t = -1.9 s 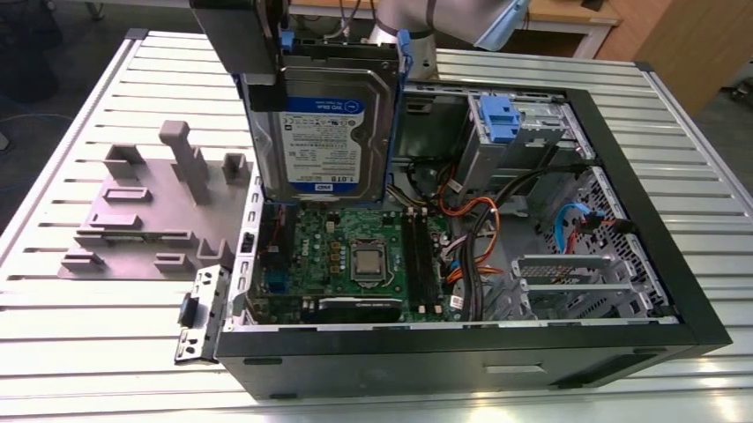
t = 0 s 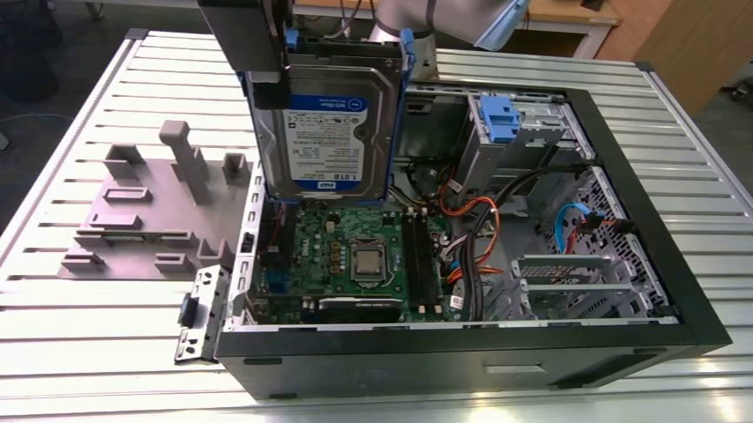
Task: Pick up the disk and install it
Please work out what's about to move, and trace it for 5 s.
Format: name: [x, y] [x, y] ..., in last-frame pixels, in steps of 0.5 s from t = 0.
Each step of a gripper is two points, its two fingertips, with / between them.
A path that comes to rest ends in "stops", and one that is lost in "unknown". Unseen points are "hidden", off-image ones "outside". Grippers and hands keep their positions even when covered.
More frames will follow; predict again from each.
hard drive in blue caddy: [326, 122] [328, 122] [330, 122] [331, 122] [333, 122] [338, 122] [344, 121] [349, 120] [355, 119] [365, 118] [378, 117]
gripper: [278, 80]/[273, 102] [279, 80]/[274, 102] [279, 80]/[274, 102] [285, 80]/[281, 103] [286, 80]/[282, 103] [287, 80]/[282, 103] [292, 80]/[288, 102] [304, 80]/[301, 102] [310, 79]/[307, 102] [316, 76]/[314, 97] [331, 75]/[330, 97]

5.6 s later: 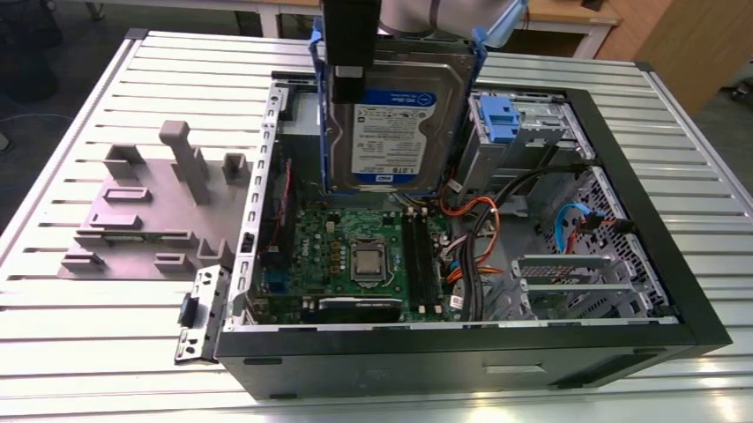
hard drive in blue caddy: [393, 116] [405, 114] [414, 112] [424, 109] [431, 104] [438, 101] [445, 101] [452, 101] stops
gripper: [349, 76]/[348, 97] [360, 75]/[360, 96] [369, 72]/[369, 93] [380, 70]/[381, 90] [390, 68]/[392, 89] [393, 59]/[395, 80] [400, 59]/[403, 81] [411, 61]/[414, 82] stops

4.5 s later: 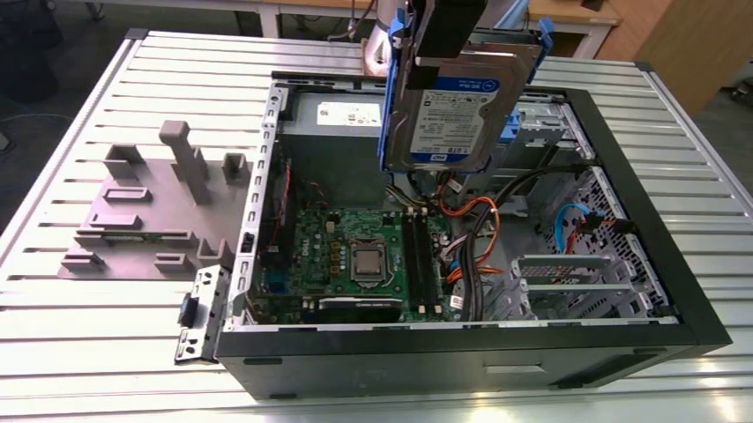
hard drive in blue caddy: [456, 101] [457, 102] [462, 104] [473, 110] [485, 116] [496, 121] [505, 127] [512, 135] [518, 142] [525, 149] [525, 149]
gripper: [415, 62]/[418, 83] [415, 62]/[418, 83] [415, 64]/[418, 86] [418, 71]/[422, 94] [436, 78]/[440, 101] [455, 81]/[460, 104] [462, 87]/[468, 110] [468, 97]/[474, 122] [473, 105]/[480, 131] stops

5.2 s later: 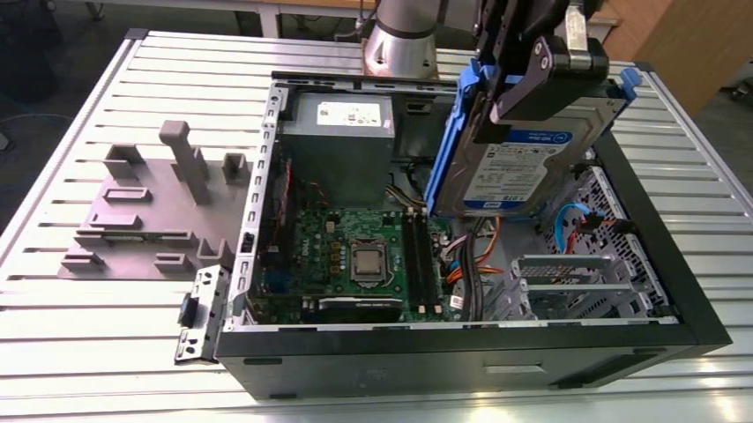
hard drive in blue caddy: [525, 149] [531, 150] [537, 150] [544, 150] [547, 151] [547, 151] [548, 152] [558, 160] [567, 169] [576, 178] [586, 187]
gripper: [477, 109]/[484, 135] [481, 109]/[488, 136] [489, 110]/[497, 136] [499, 110]/[507, 136] [501, 110]/[509, 136] [501, 110]/[509, 136] [501, 111]/[509, 138] [507, 119]/[515, 146] [519, 128]/[528, 156] [531, 138]/[541, 166] [543, 147]/[553, 177]

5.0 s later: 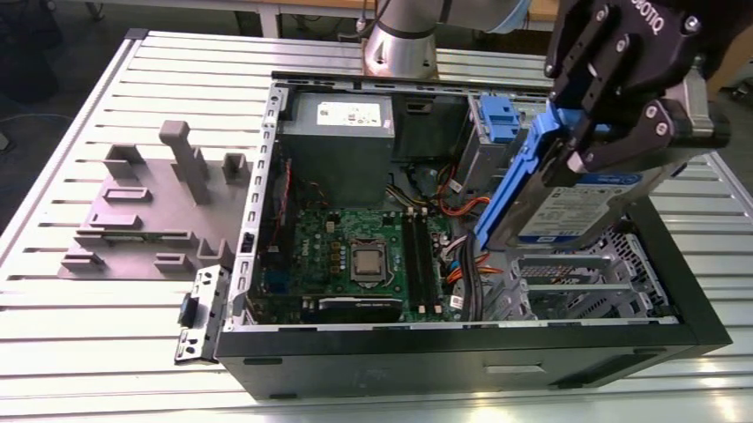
hard drive in blue caddy: [586, 187] [591, 189] [596, 192] [600, 194] [605, 196] [610, 200] [616, 204] [622, 209] [627, 213] [628, 217] [627, 221]
gripper: [543, 147]/[553, 177] [559, 154]/[570, 184] [566, 157]/[578, 187] [566, 158]/[578, 188] [566, 158]/[578, 188] [569, 160]/[581, 189] [578, 163]/[590, 192] [591, 170]/[604, 199] [593, 176]/[606, 205] [593, 182]/[606, 211] [595, 186]/[608, 215]

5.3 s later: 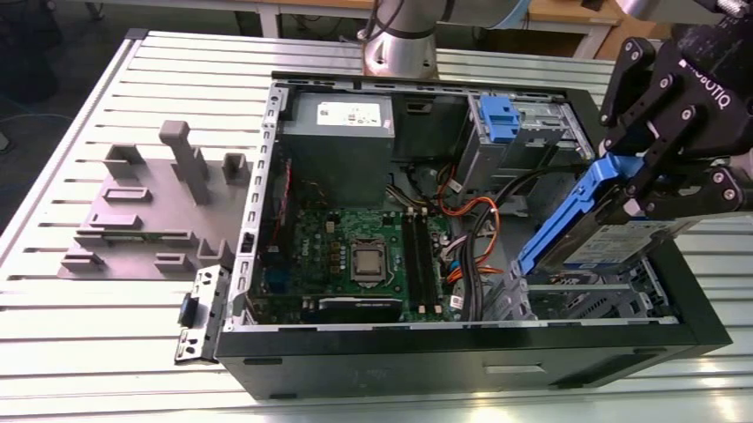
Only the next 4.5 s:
hard drive in blue caddy: [626, 223] [625, 226] [622, 229] [619, 233] [616, 237] [611, 241] [607, 247] [602, 252] [598, 256] [595, 258]
gripper: [595, 187]/[608, 216] [595, 190]/[607, 219] [593, 193]/[605, 222] [590, 197]/[602, 226] [586, 202]/[597, 230] [581, 208]/[592, 236] [576, 215]/[587, 243] [572, 222]/[582, 250] [568, 229]/[578, 256] [564, 236]/[573, 263]

